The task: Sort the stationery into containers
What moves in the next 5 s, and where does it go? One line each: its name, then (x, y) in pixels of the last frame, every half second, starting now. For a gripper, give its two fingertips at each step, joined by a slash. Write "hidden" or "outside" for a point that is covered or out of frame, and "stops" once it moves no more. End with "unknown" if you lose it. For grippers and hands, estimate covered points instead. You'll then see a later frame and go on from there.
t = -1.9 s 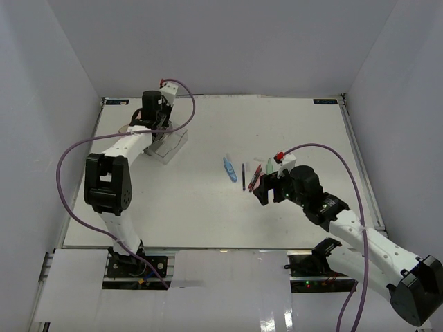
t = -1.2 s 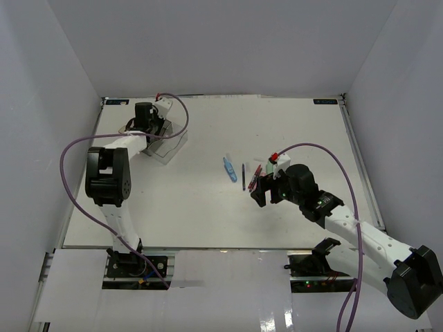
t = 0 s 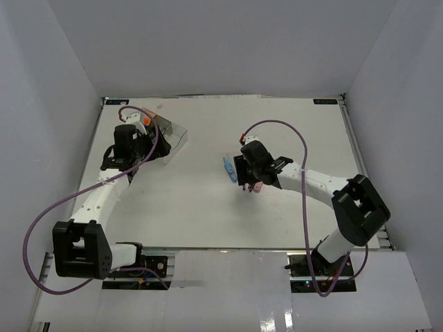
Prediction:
purple pen: (244, 177) hidden hidden (234, 165) (227, 158) (224, 155) (223, 154) (214, 150) (196, 144) (195, 147) (194, 150)
robot's left gripper: (150, 151)/(169, 146) (151, 150)/(170, 145) (153, 149)/(172, 144) (179, 150)/(194, 146) (213, 153)/(227, 154) (227, 157)/(233, 158) (231, 156)/(232, 156) (217, 145)/(218, 145) (200, 149)/(201, 149) stops
robot's right gripper: (239, 179)/(252, 176) (239, 185)/(246, 184) (243, 185)/(245, 185) (240, 181)/(241, 181) (228, 170)/(229, 169) (226, 166)/(227, 166) (224, 169)/(229, 167) (236, 175)/(255, 169) (247, 157)/(269, 151) (251, 162)/(266, 155) (254, 162)/(264, 155)

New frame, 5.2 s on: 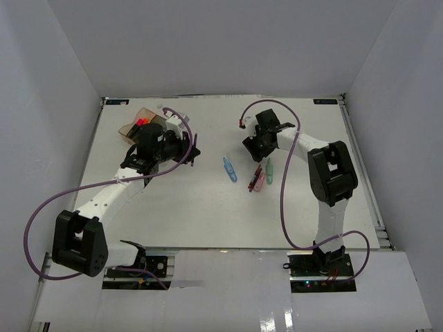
purple pen: (194, 150) (194, 151) (195, 151) (197, 151) (202, 155) (202, 155) (203, 156) (202, 156) (202, 157) (203, 159) (203, 153)
clear pen cap: hidden hidden hidden hidden (217, 118) (209, 124) (201, 130) (201, 130) (200, 135) (201, 140) (202, 135)
robot's left gripper: (198, 151)/(200, 151) (199, 151)/(200, 152) (199, 151)/(200, 152) (202, 152)/(203, 153) (208, 155)/(209, 156) (210, 157)/(211, 158) (210, 157)/(211, 159) (210, 158)/(210, 159) (210, 158)/(210, 160) (210, 160)/(210, 162) (211, 156)/(211, 158)
robot's right gripper: (254, 160)/(262, 153) (256, 162)/(260, 157) (257, 159)/(258, 157) (251, 139)/(252, 137) (218, 116)/(219, 114) (203, 119)/(204, 117) (200, 128)/(201, 126) (200, 128)/(201, 126) (199, 133)/(200, 131) (199, 138)/(200, 136) (199, 136)/(200, 135)

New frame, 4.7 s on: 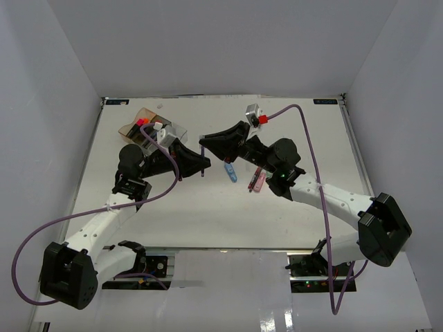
purple pen: (203, 160) (204, 150) (201, 154) (200, 157) (199, 159) (199, 163) (199, 166) (199, 164) (195, 155) (194, 149) (195, 149)
clear pen cap: (201, 141) (202, 131) (199, 136) (198, 139) (198, 141) (198, 145) (199, 148) (198, 148) (193, 140) (192, 136) (192, 135)
robot's left gripper: (210, 161)/(210, 162) (212, 150)/(212, 152) (208, 154)/(208, 156) (207, 157)/(207, 159) (207, 160)/(207, 161) (206, 163)/(207, 165) (206, 166)/(206, 168) (205, 166)/(205, 167) (203, 157)/(203, 159) (201, 152)/(202, 154) (202, 152)/(202, 153)
robot's right gripper: (200, 139)/(201, 137) (200, 130)/(201, 128) (197, 136)/(198, 134) (196, 140)/(197, 138) (196, 144)/(197, 142) (194, 148)/(195, 147) (197, 154)/(198, 153) (196, 154)/(197, 152) (201, 181)/(206, 170) (213, 182)/(226, 162) (199, 136)/(215, 114)

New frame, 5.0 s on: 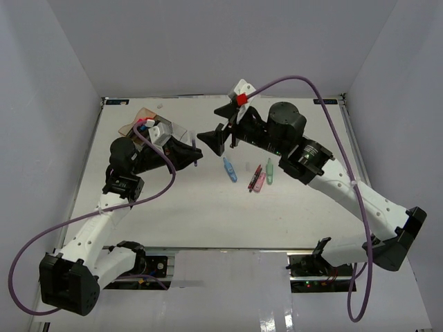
robot's right gripper: (197, 134)/(213, 112) (182, 132)/(194, 113) (181, 128)/(190, 112) (180, 130)/(187, 116) (181, 128)/(183, 123) (181, 131)/(182, 129) (182, 135)/(183, 133) (184, 136)/(185, 134) (184, 132)/(185, 130) (184, 133)/(185, 131) (186, 135)/(187, 133)

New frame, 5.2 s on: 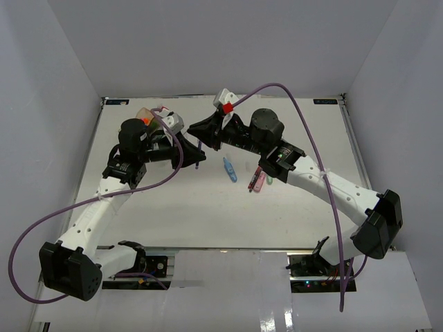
purple pen: (199, 151) (200, 153) (199, 158) (197, 165) (196, 159) (196, 154) (196, 150) (196, 146) stops
clear pen cap: hidden hidden hidden hidden hidden hidden (195, 136) (194, 131) (191, 127) stops
robot's left gripper: (205, 152)/(205, 153) (206, 151)/(207, 153) (204, 157)/(205, 159) (203, 163)/(204, 165) (204, 159)/(204, 161) (203, 155)/(203, 156) (204, 151)/(204, 153) (203, 146)/(204, 147) (203, 140)/(204, 142) stops
robot's right gripper: (187, 135)/(188, 133) (187, 137)/(188, 135) (186, 143)/(187, 141) (185, 148)/(186, 147) (184, 148)/(185, 146) (184, 149)/(188, 142) (189, 152)/(196, 140) (200, 168)/(207, 155) (201, 175)/(207, 163) (194, 166)/(201, 154) (193, 157)/(197, 151)

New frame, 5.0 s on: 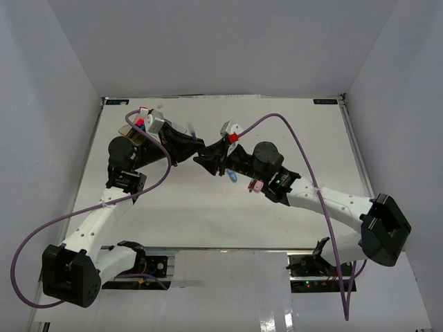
purple pen: (197, 143) (197, 143) (199, 143) (199, 153) (199, 156) (198, 156) (197, 157) hidden hidden hidden hidden
clear pen cap: (190, 127) (190, 127) (193, 127) (193, 137) hidden hidden hidden hidden hidden hidden hidden
robot's left gripper: (204, 142)/(204, 143) (204, 141)/(205, 143) (201, 138)/(206, 149) (197, 133)/(203, 145) (198, 137)/(199, 139) (199, 138)/(200, 140) (198, 138)/(199, 140) (193, 129)/(194, 130) (176, 107)/(178, 108) (162, 112)/(164, 113) (160, 116)/(161, 117)
robot's right gripper: (193, 158)/(197, 151) (194, 154)/(195, 153) (196, 155)/(197, 154) (198, 166)/(199, 164) (198, 170)/(199, 168) (198, 171)/(199, 169) (195, 178)/(201, 166) (211, 180)/(224, 162) (229, 189)/(244, 172) (233, 198)/(245, 181) (234, 201)/(247, 184)

